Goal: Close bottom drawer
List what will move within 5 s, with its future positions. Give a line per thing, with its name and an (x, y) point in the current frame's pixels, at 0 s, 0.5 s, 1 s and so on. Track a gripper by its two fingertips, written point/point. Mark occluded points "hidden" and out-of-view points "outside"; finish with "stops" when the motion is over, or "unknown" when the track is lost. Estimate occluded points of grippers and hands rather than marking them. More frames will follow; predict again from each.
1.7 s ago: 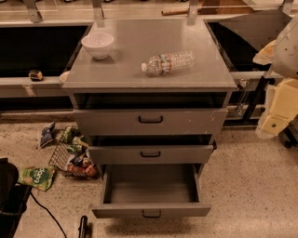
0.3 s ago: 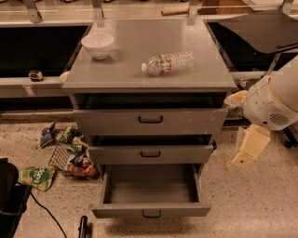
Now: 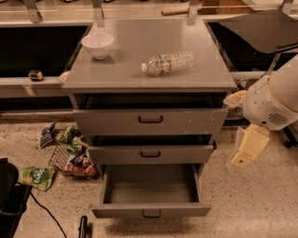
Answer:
robot gripper with yellow fingers: (224, 101)/(230, 167) (202, 127)/(215, 187) (190, 141)/(204, 199) (184, 149)/(197, 207) (180, 162)/(193, 216) (175, 177)/(189, 226) (168, 192)/(183, 236) (168, 194)/(183, 236) (171, 203)/(184, 236) (173, 220)/(177, 233) (174, 226)/(176, 229)

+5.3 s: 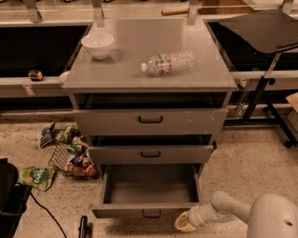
grey drawer with black handle: (151, 190) (151, 190) (151, 190) (151, 188) (151, 184) (151, 182) (151, 182) (151, 181) (151, 179) (151, 177) (150, 173)
robot gripper with yellow fingers: (175, 225)/(176, 228) (176, 222)/(177, 225) (176, 220)/(177, 224) (175, 211)/(180, 234) (175, 206)/(183, 236) (175, 205)/(181, 229) (175, 206)/(176, 212) (176, 203)/(177, 207) (177, 200)/(178, 203) (178, 196)/(179, 206) (181, 186)/(183, 215)

